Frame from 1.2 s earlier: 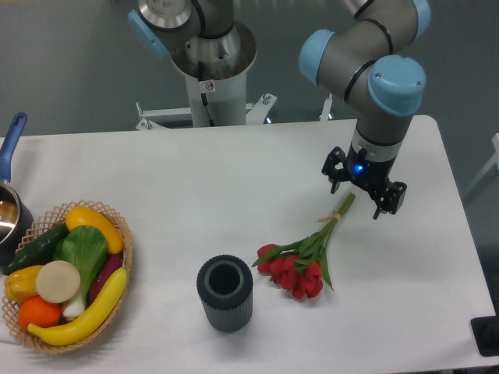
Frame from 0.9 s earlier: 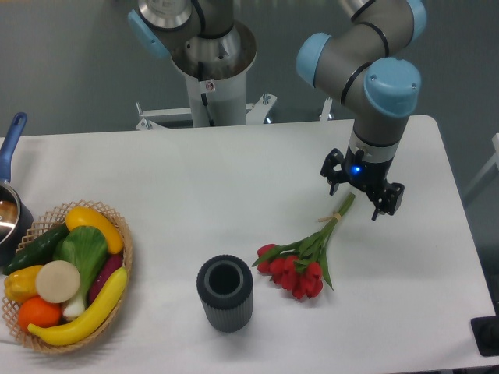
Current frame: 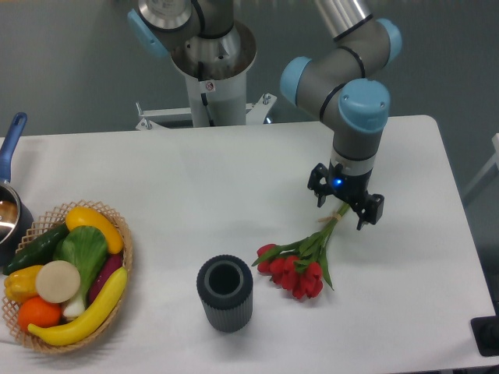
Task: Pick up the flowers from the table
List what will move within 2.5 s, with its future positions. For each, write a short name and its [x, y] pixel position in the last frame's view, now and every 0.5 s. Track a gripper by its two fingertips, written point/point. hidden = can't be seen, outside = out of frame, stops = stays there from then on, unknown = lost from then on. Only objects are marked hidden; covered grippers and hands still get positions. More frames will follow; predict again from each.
bunch of red tulips: [305, 259] [305, 259] [305, 259] [318, 255] [331, 250] [345, 246]
gripper: [360, 225]/[323, 205] [340, 239]/[305, 219] [340, 245]/[306, 224] [326, 241]/[317, 236] [332, 234]/[332, 234] [360, 221]/[360, 221]

